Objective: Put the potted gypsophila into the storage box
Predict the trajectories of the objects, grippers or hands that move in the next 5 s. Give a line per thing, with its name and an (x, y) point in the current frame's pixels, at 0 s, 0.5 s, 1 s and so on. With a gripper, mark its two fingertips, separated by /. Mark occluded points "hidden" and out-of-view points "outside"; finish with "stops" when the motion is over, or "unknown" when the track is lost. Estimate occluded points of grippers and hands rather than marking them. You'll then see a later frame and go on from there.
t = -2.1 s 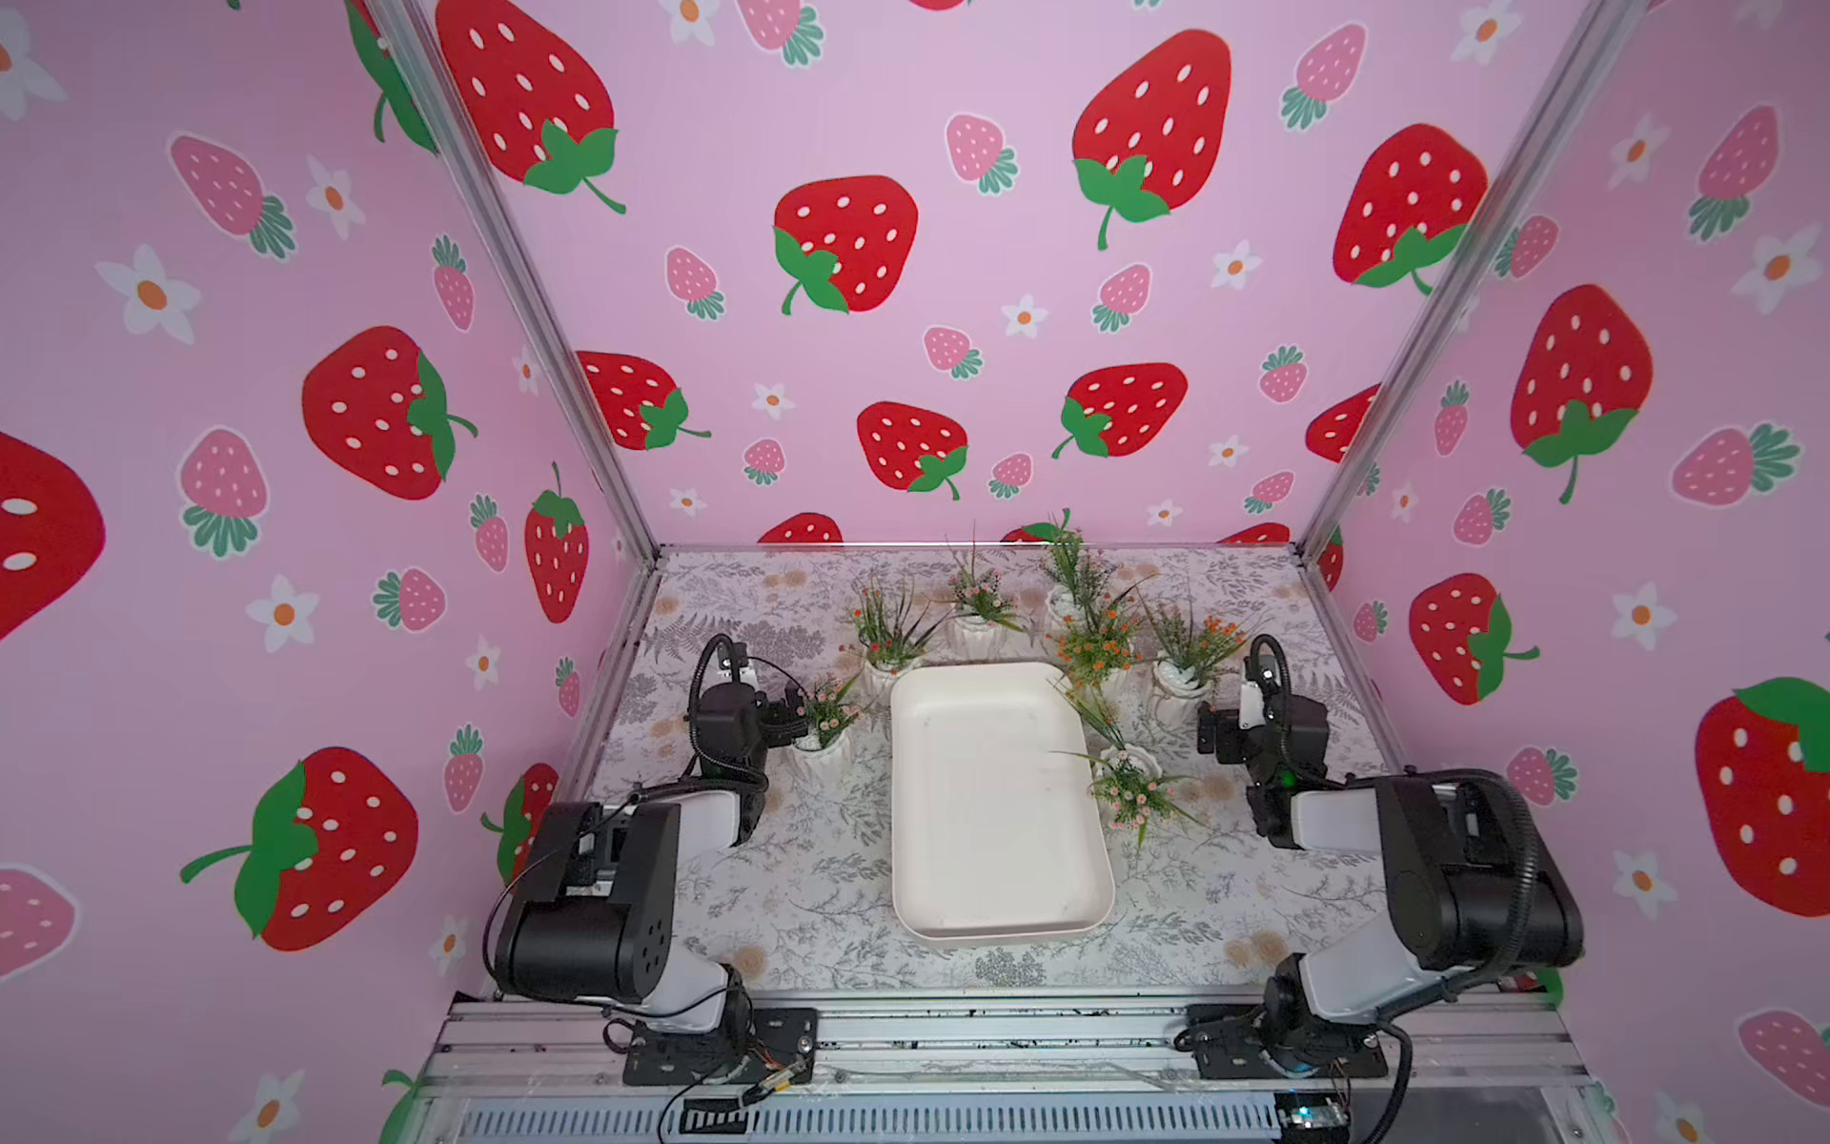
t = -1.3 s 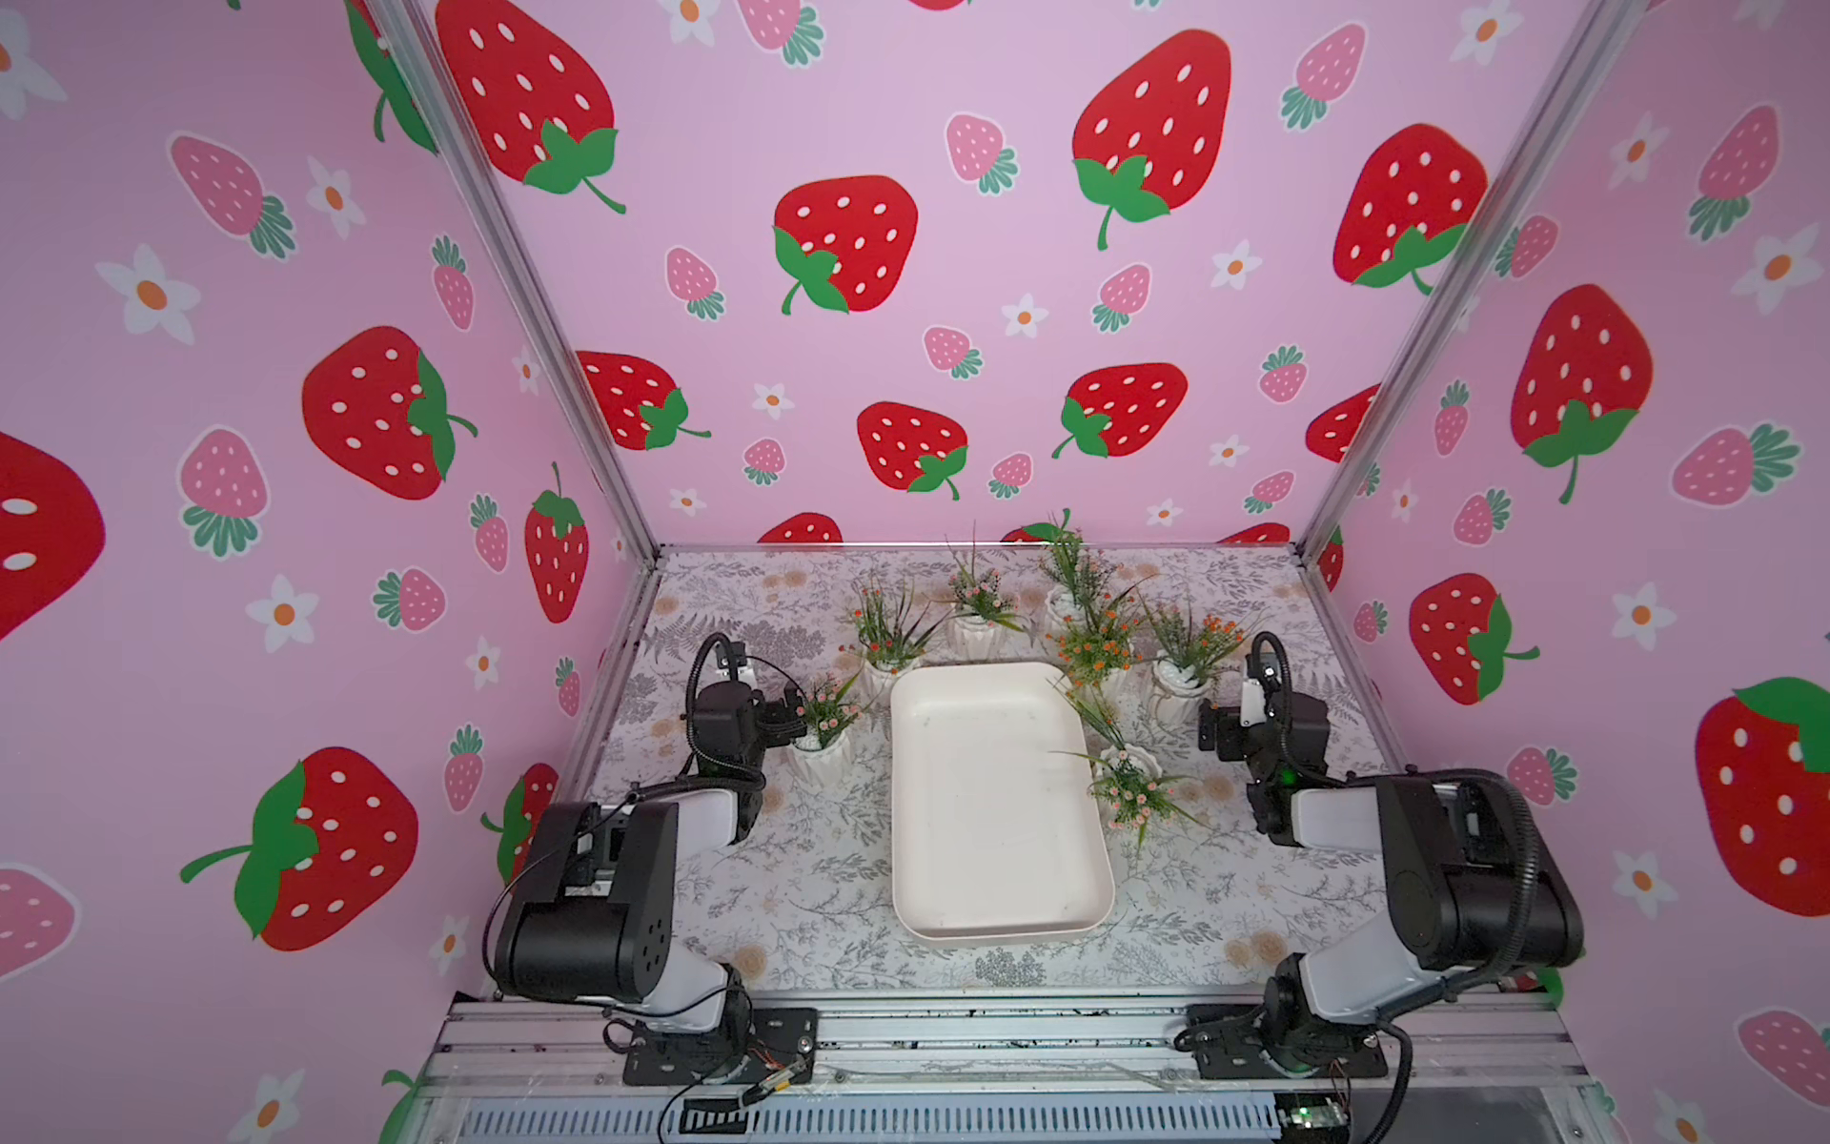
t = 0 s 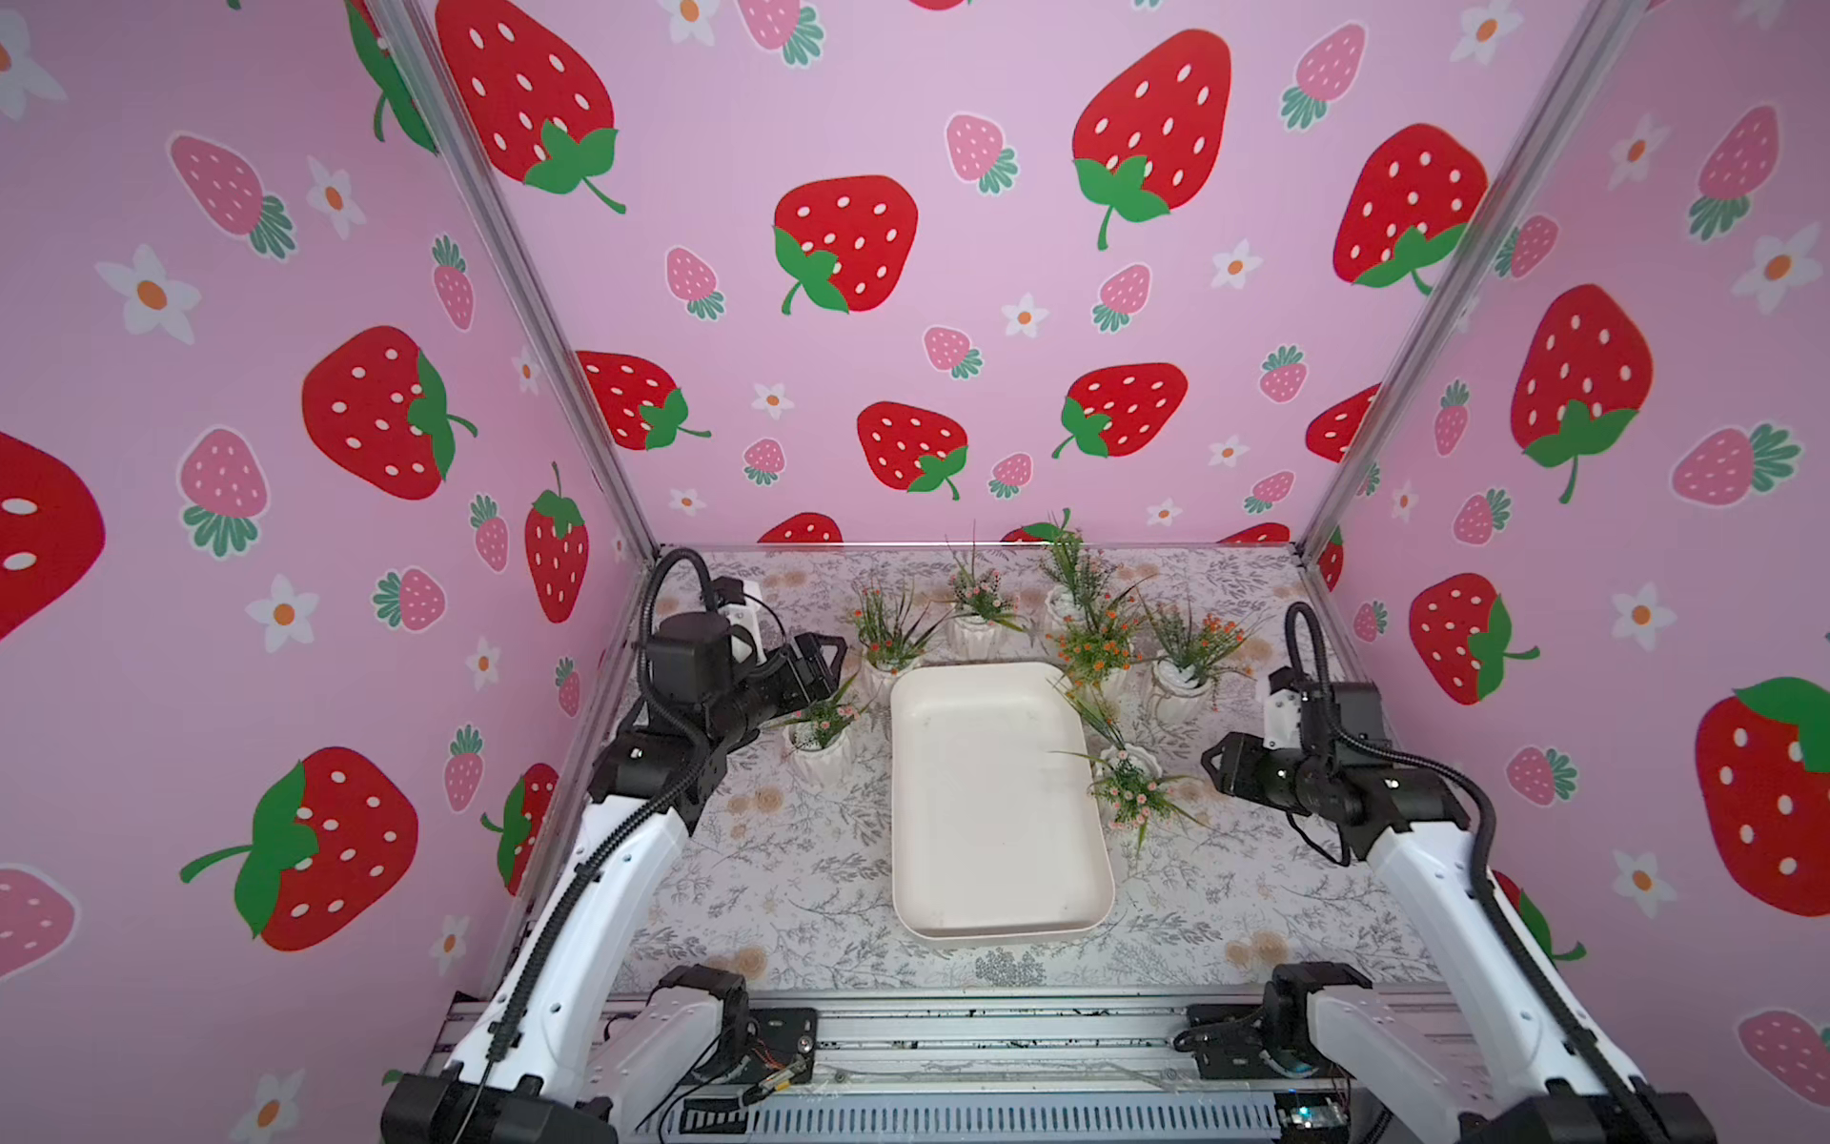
potted plant with long green sprig: (1129, 778) (1129, 778) (1129, 778) (1127, 778) (1135, 778) (1149, 764) (1124, 744) (1057, 727) (991, 732) (972, 724) (956, 715)
robot's left gripper: (793, 658)/(842, 642) (857, 705)/(890, 694) (861, 711)/(891, 700) (859, 710)/(889, 700) (857, 713)/(888, 702) (858, 713)/(888, 702) (852, 711)/(881, 699) (843, 707)/(870, 695) (832, 704)/(858, 690) stops
robot's right gripper: (1205, 759)/(1236, 769) (1166, 764)/(1189, 771) (1149, 771)/(1168, 775) (1146, 779)/(1158, 781) (1155, 778)/(1162, 780) (1181, 758)/(1188, 759) (1144, 735)/(1150, 734) (1069, 707)/(1075, 706) (1008, 712)/(1014, 711) (983, 704)/(989, 703) (970, 697)/(977, 696)

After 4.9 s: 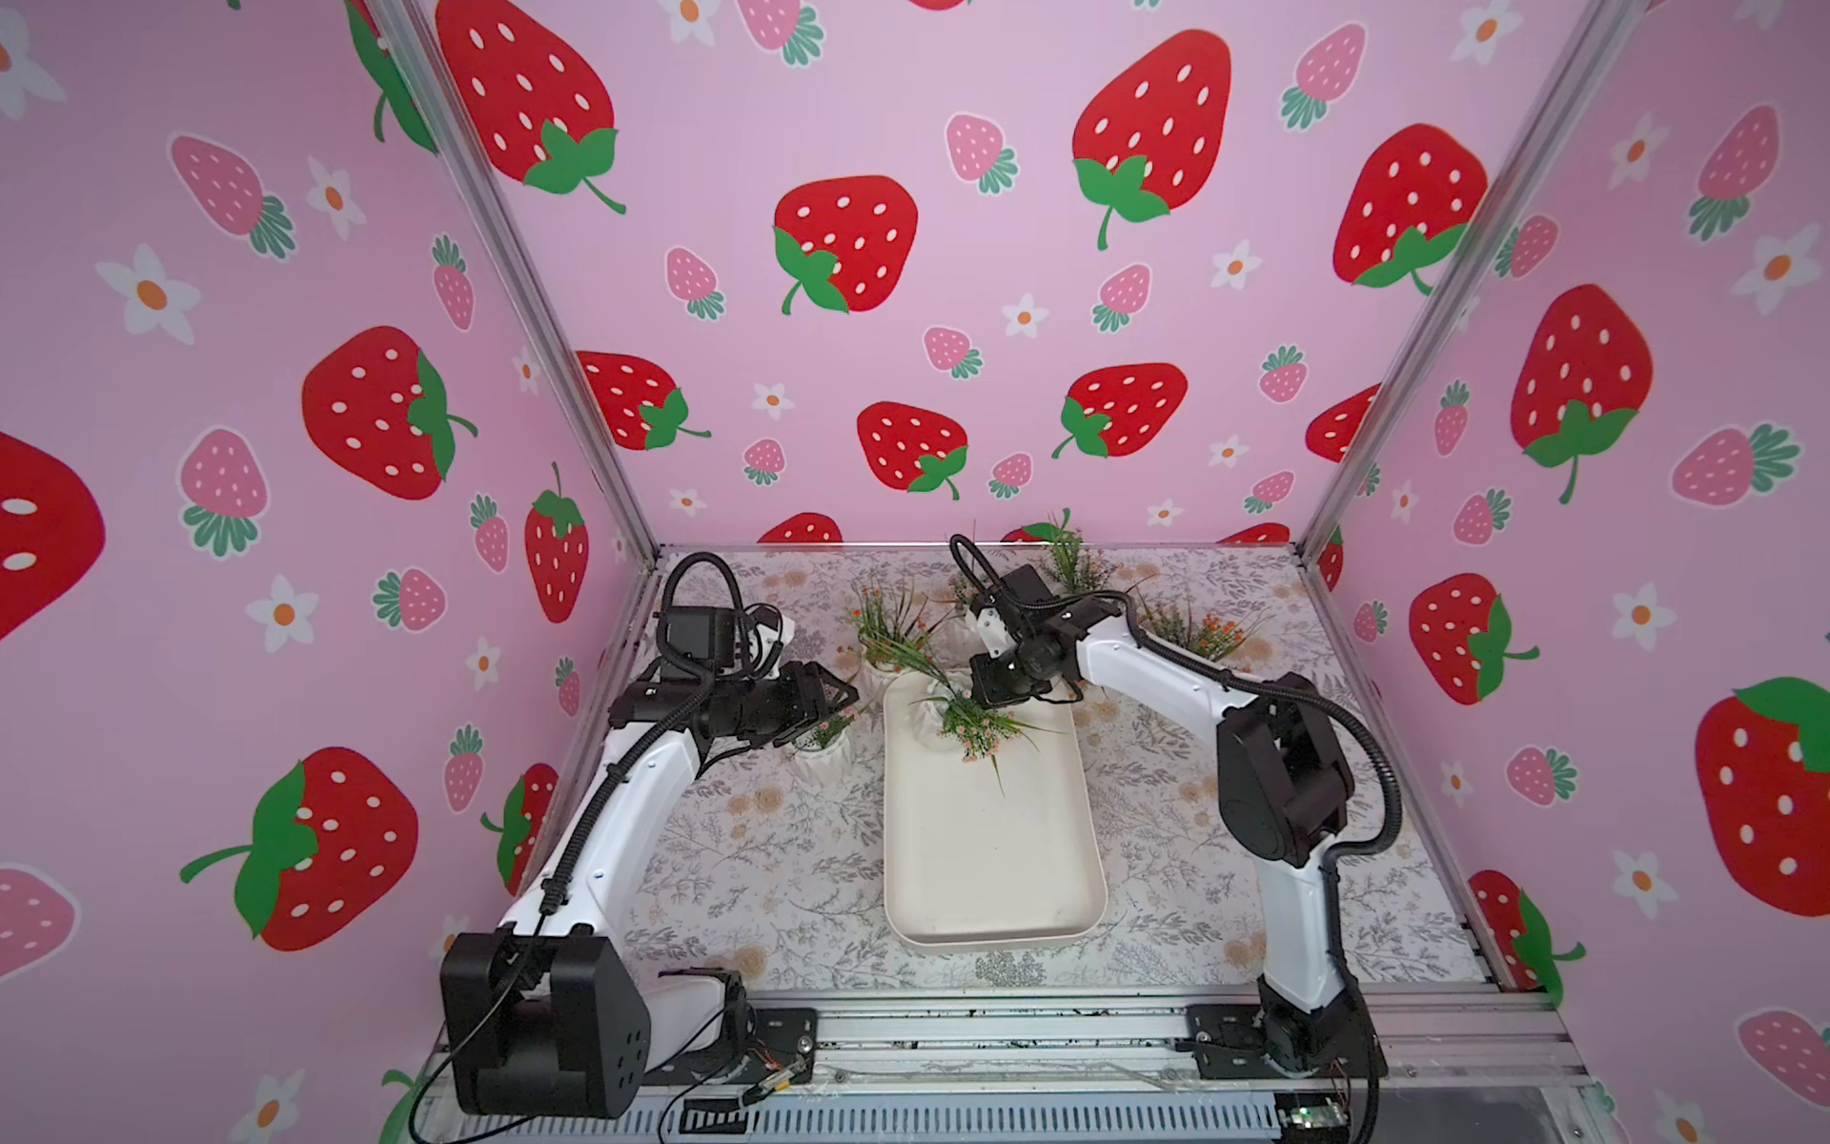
robot's left gripper: (829, 706)/(855, 692) (828, 705)/(852, 691) (832, 703)/(856, 691) (854, 696)/(876, 688) (862, 702)/(887, 697) (861, 704)/(886, 698) (868, 709)/(891, 703) stops
robot's right gripper: (972, 697)/(977, 696) (960, 690)/(972, 688) (995, 680)/(1019, 674) (1124, 669)/(1149, 670) (1172, 702)/(1195, 707) (1153, 677)/(1175, 678) (1148, 676)/(1165, 676) (1151, 676)/(1157, 676) (1159, 679)/(1166, 678) (1191, 668)/(1197, 668) (1174, 664)/(1179, 663)

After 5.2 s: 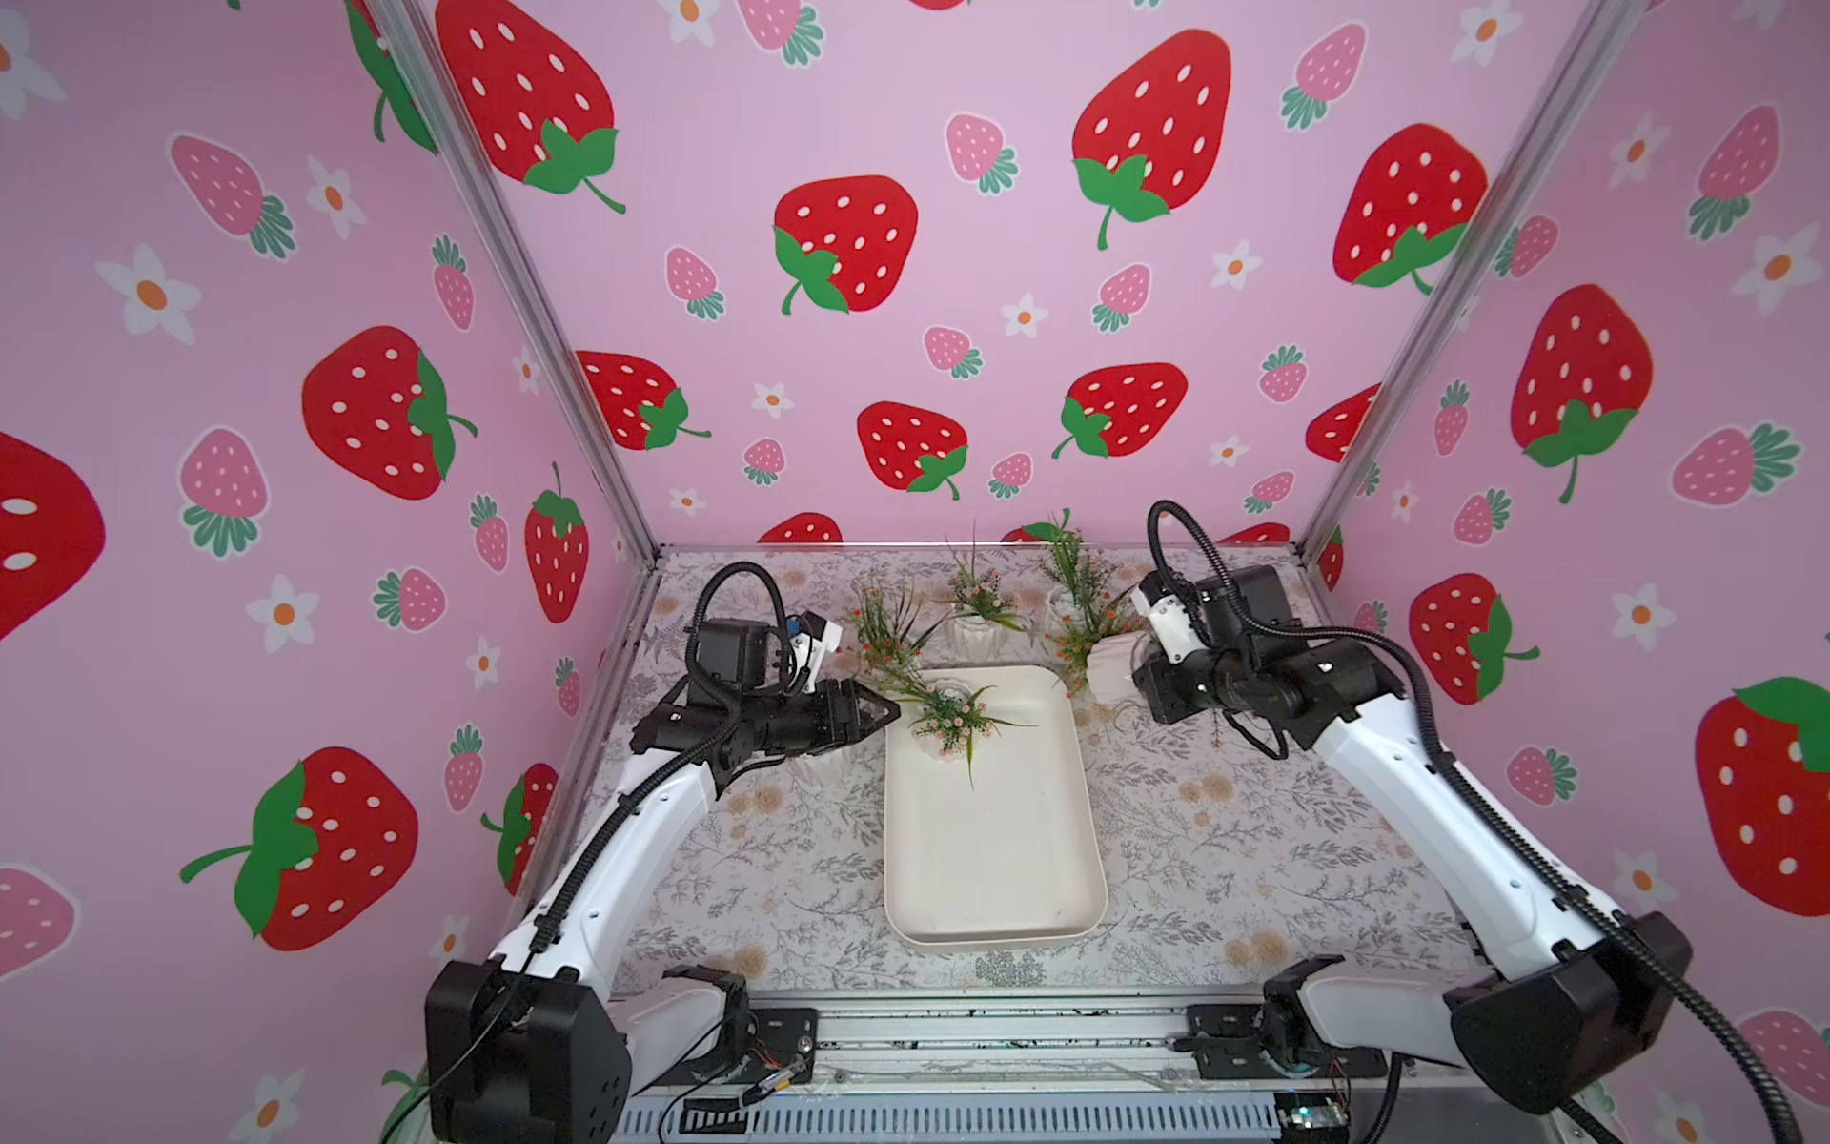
potted plant with spiky dark leaves: (1141, 672) (1067, 696) (1031, 703) (1012, 704) (1001, 702) stops
robot's right gripper: (1138, 678)/(1143, 676) (1075, 708)/(1080, 704) (1030, 712)/(1033, 707) (1026, 725)/(1029, 720) (1013, 725)/(1016, 720) (988, 726)/(991, 722) (962, 726)/(975, 710) (1031, 664)/(1058, 647) (1137, 633)/(1169, 636) (1149, 644)/(1175, 653) (1138, 648)/(1154, 655)

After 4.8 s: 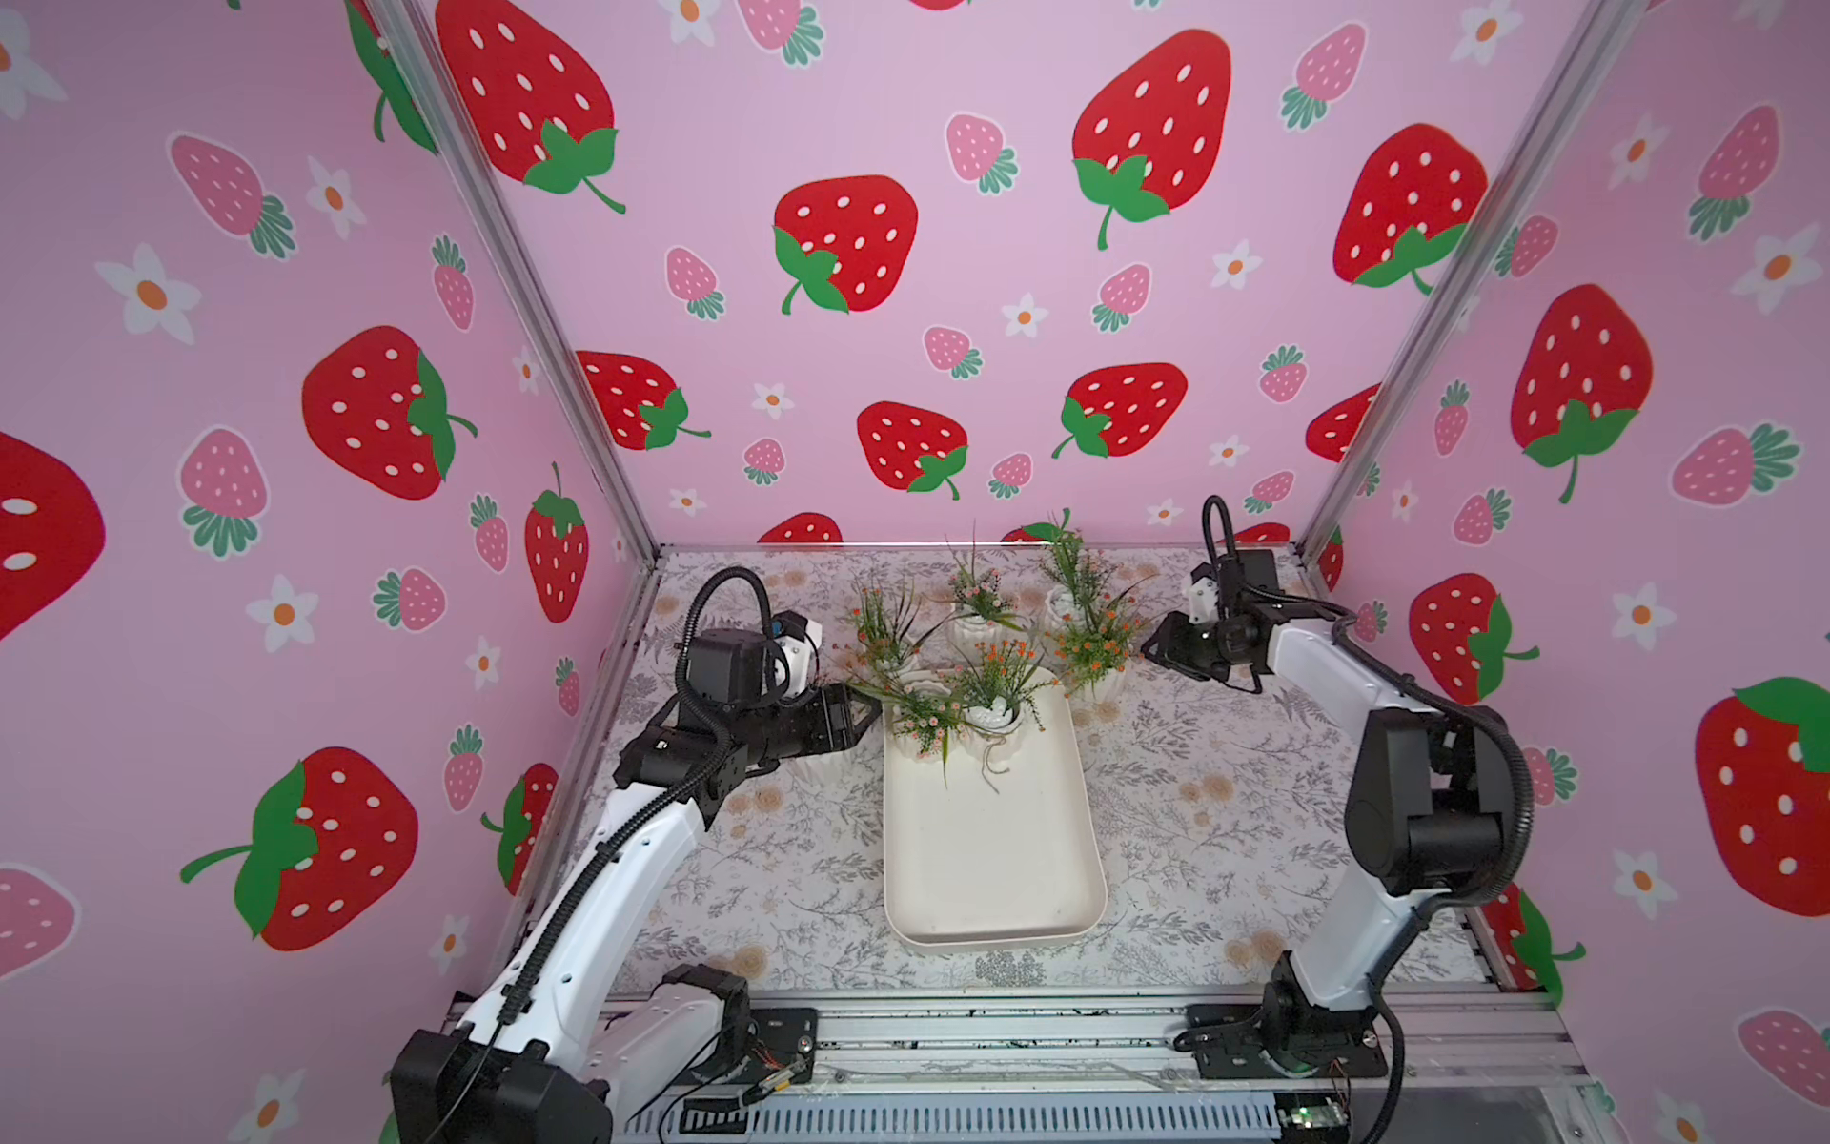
potted gypsophila with orange flowers: (1089, 649) (1089, 649) (1089, 649) (1087, 647) (1092, 652) (1103, 648) (1105, 660) (1068, 715) (1013, 773) (978, 788) (946, 780)
robot's right gripper: (1143, 650)/(1161, 658) (1128, 647)/(1143, 654) (1121, 648)/(1132, 654) (1121, 643)/(1127, 646) (1129, 652)/(1135, 654) (1152, 643)/(1157, 645) (1147, 637)/(1153, 638) (1083, 686)/(1087, 685) (1018, 756)/(1021, 752) (991, 777)/(995, 773) (969, 752)/(974, 749)

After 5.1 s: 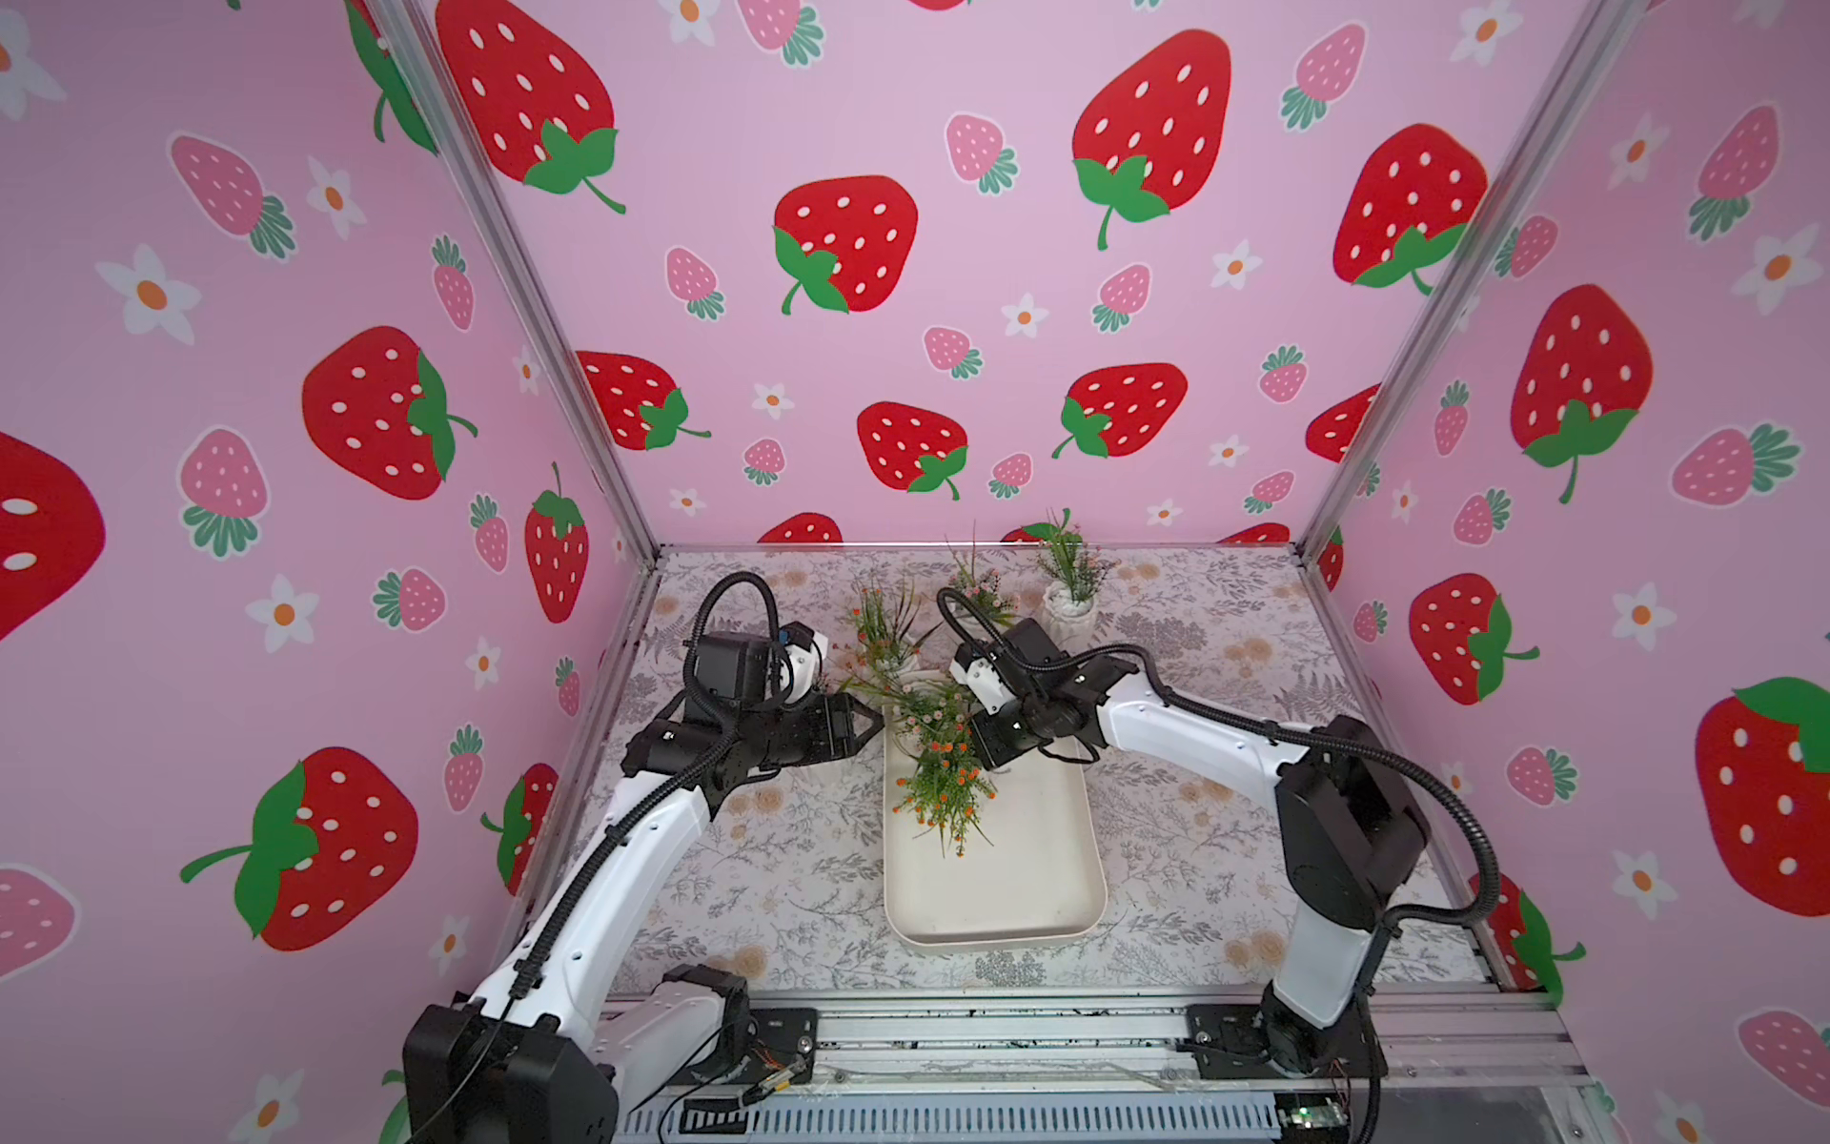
potted gypsophila with pink flowers: (823, 726) (823, 726) (823, 726) (823, 726) (823, 726) (823, 726) (821, 730) (818, 734) (814, 729) (857, 692) (960, 691)
robot's left gripper: (851, 724)/(881, 719) (848, 724)/(879, 719) (827, 719)/(861, 714) (746, 735)/(775, 715) (764, 768)/(781, 747) (781, 759)/(797, 741) (791, 754)/(804, 741) (792, 751)/(798, 746) (783, 743)/(789, 738) (815, 689)/(821, 686) (930, 674)/(936, 675)
robot's right gripper: (965, 749)/(970, 746) (949, 748)/(957, 746) (976, 730)/(1002, 719) (1098, 686)/(1126, 680) (1093, 694)/(1117, 690) (1075, 704)/(1092, 698) (1076, 707)/(1095, 700) (1080, 708)/(1100, 700) (1081, 708)/(1100, 700) (1085, 706)/(1105, 700) (1117, 698)/(1137, 697)

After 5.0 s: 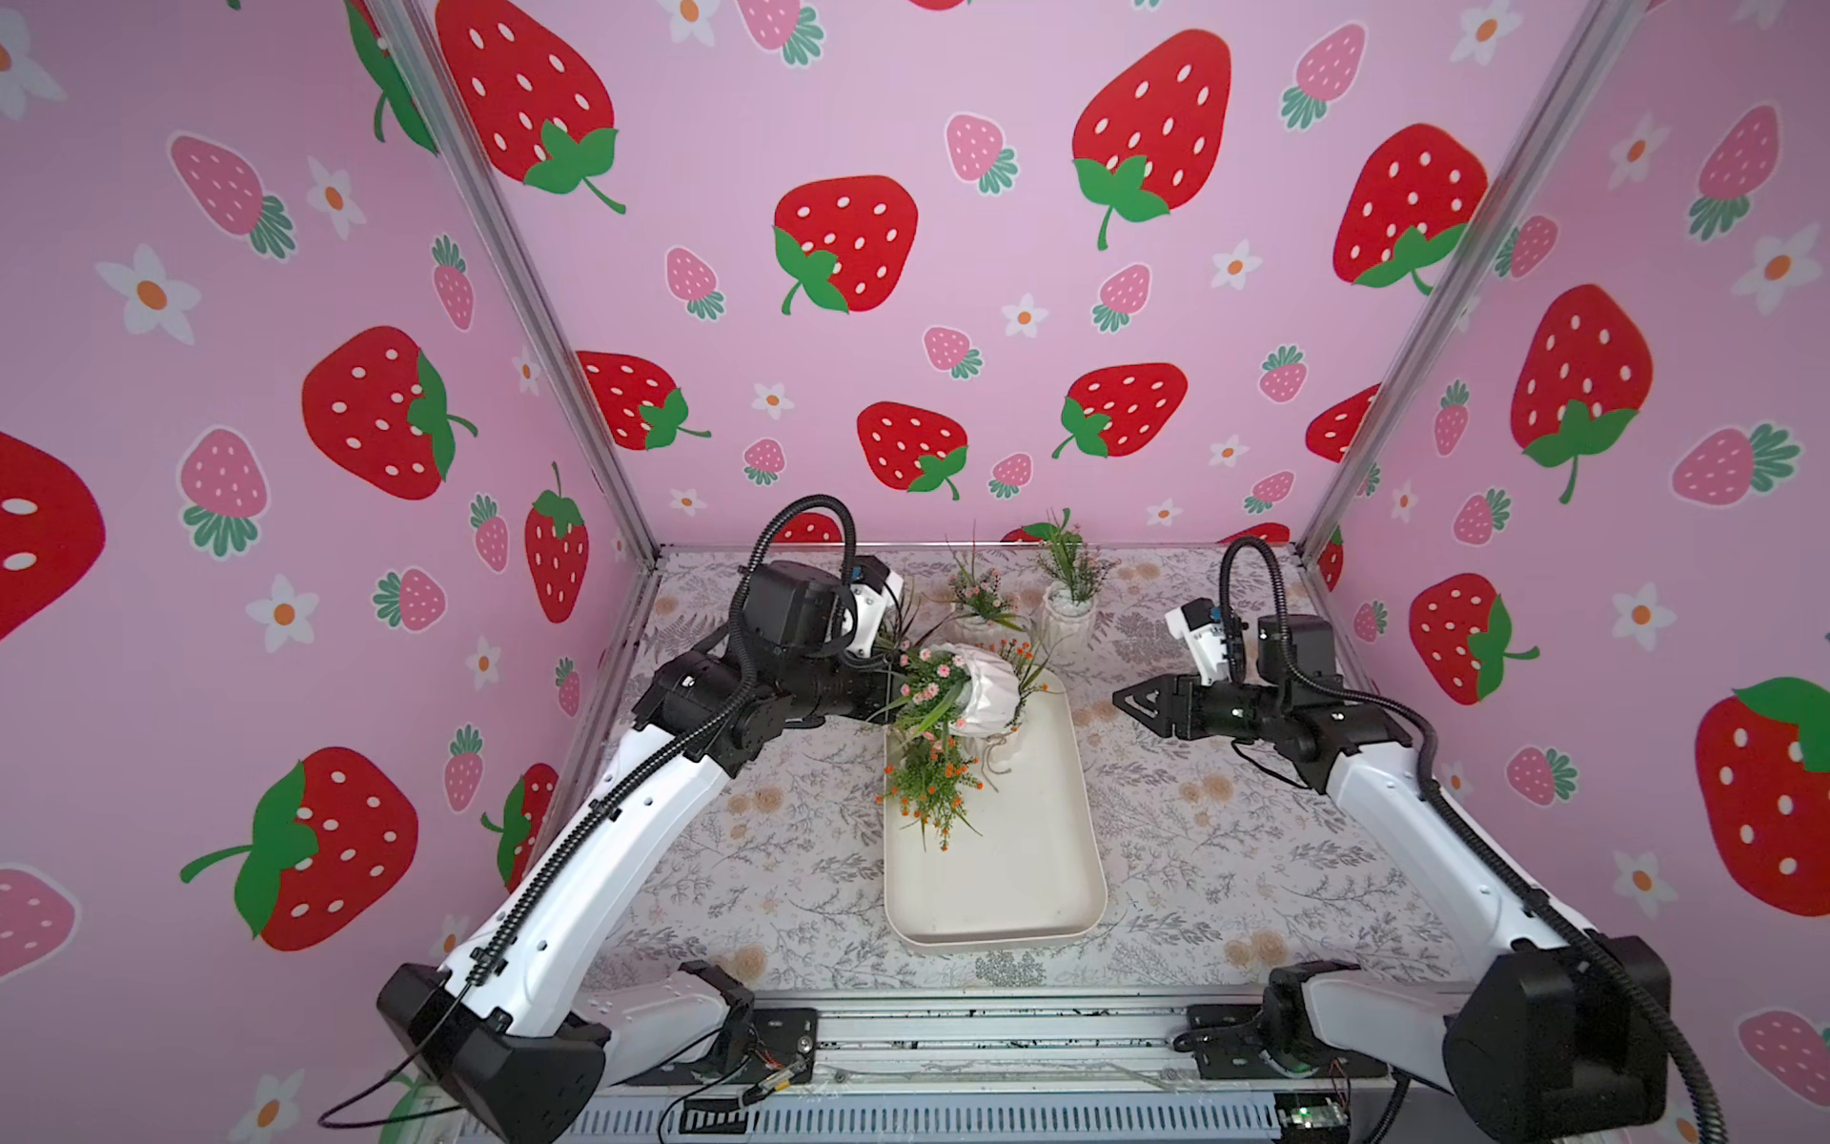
potted gypsophila with pink flowers: (958, 689) (991, 719) (1025, 748) (1038, 766) stops
robot's left gripper: (921, 672)/(928, 673) (1008, 715)/(1015, 718) (1006, 725)/(1014, 728) (1012, 748)/(1019, 749) (1014, 750)/(1021, 750) (1011, 755)/(1019, 756) (1015, 754)/(1022, 755) (1007, 750)/(1031, 753) (951, 693)/(976, 694) (853, 664)/(875, 660) (847, 678)/(867, 673)
robot's right gripper: (1115, 698)/(1135, 697) (1146, 713)/(1167, 717) (1158, 713)/(1178, 719) (1161, 712)/(1181, 719) (1160, 714)/(1180, 721) (1160, 714)/(1180, 722) (1161, 714)/(1180, 722) (1163, 714)/(1183, 721) (1176, 716)/(1201, 725) (1137, 655)/(1163, 668) (1097, 606)/(1119, 620)

